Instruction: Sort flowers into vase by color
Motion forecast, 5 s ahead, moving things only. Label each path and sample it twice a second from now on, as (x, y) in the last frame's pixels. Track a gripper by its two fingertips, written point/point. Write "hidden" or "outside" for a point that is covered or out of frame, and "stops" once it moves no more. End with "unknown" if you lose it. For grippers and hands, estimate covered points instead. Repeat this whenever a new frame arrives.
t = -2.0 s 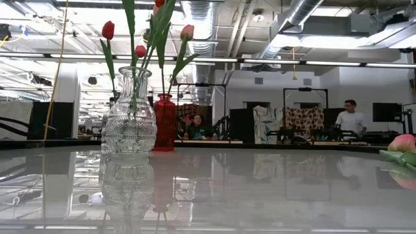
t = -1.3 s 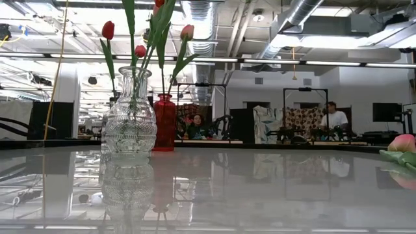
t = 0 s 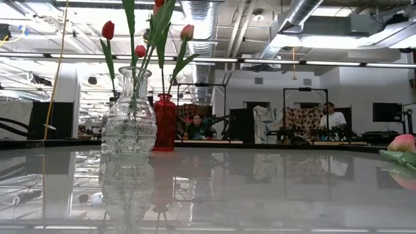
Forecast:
red tulip: hidden hidden hidden hidden hidden hidden (99, 8) (98, 17) (101, 28) (106, 37) (111, 47)
robot's left gripper: outside outside outside outside outside outside outside outside (96, 9)/(96, 9) (104, 23)/(104, 23) (111, 32)/(111, 32)
robot's right gripper: outside outside outside outside outside outside outside outside/(258, 2) stops

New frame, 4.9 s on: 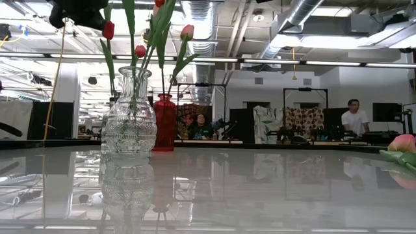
red tulip: (110, 44) (116, 56) (115, 58) (115, 61) (117, 69) stops
robot's left gripper: (110, 30)/(110, 30) (119, 37)/(119, 37) (117, 40)/(117, 40) (118, 46)/(119, 46) (113, 45)/(118, 44) (101, 43)/(104, 40) (101, 42)/(102, 38) (101, 42)/(102, 38) (95, 48)/(96, 44) stops
robot's right gripper: (255, 0)/(257, 3) (255, 0)/(257, 3) (255, 0)/(257, 3) (255, 0)/(257, 3) (255, 0)/(257, 3) (260, 6)/(263, 10) (295, 18)/(299, 25) (345, 66)/(355, 67) (371, 103)/(385, 99) (395, 134)/(410, 126) (389, 100)/(403, 95)

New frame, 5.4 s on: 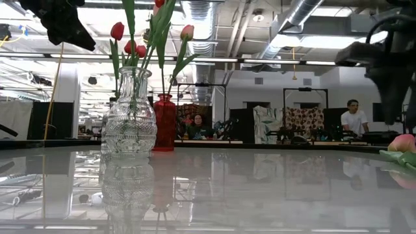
pink tulip: (406, 153) (406, 154) (405, 155) (392, 151) (359, 129) (287, 83) (235, 14) (214, 10) (191, 23) (184, 36) (182, 43)
robot's right gripper: (393, 123)/(414, 126) (400, 155)/outside (392, 167)/(413, 168) (398, 165)/(401, 165) (353, 129)/(355, 129) (270, 67)/(271, 68) (234, 3)/(234, 4) outside outside (195, 1)/(195, 1) (191, 9)/(191, 10)

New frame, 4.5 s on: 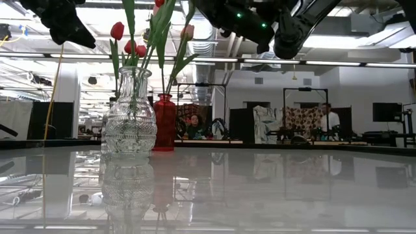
pink tulip: (184, 36) (182, 43) (179, 50) (178, 58) (179, 67) stops
robot's left gripper: (95, 47)/(94, 43) (95, 47)/(94, 43) (95, 47)/(94, 43) (95, 47)/(94, 43) (95, 46)/(95, 43) (100, 42)/(100, 37) (120, 48)/(120, 43) (129, 54)/(129, 54) (129, 54)/(129, 54) (127, 63)/(127, 63) (128, 68)/(128, 68)
robot's right gripper: (195, 1)/(195, 1) (191, 9)/(191, 10) (187, 16)/(188, 18) (177, 28)/(182, 34) (198, 35)/(203, 43) (235, 17)/(238, 26) (271, 2)/(272, 4) (290, 26)/(290, 28) (298, 52)/(298, 52) (309, 60)/(308, 61) (315, 75)/(315, 76)

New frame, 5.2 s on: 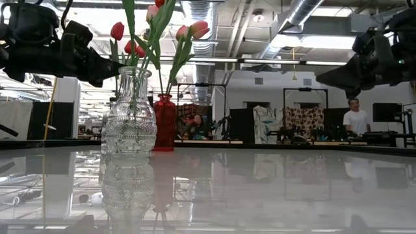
robot's left gripper: (128, 69)/(128, 69) (126, 85)/(126, 85) (112, 120)/(112, 120) (116, 101)/(116, 101) (117, 82)/(117, 82) (115, 69)/(115, 69) stops
robot's right gripper: (315, 79)/(315, 80) (316, 84)/(315, 85) (316, 84)/(315, 85) (320, 76)/(319, 77) (324, 65)/(323, 66) stops

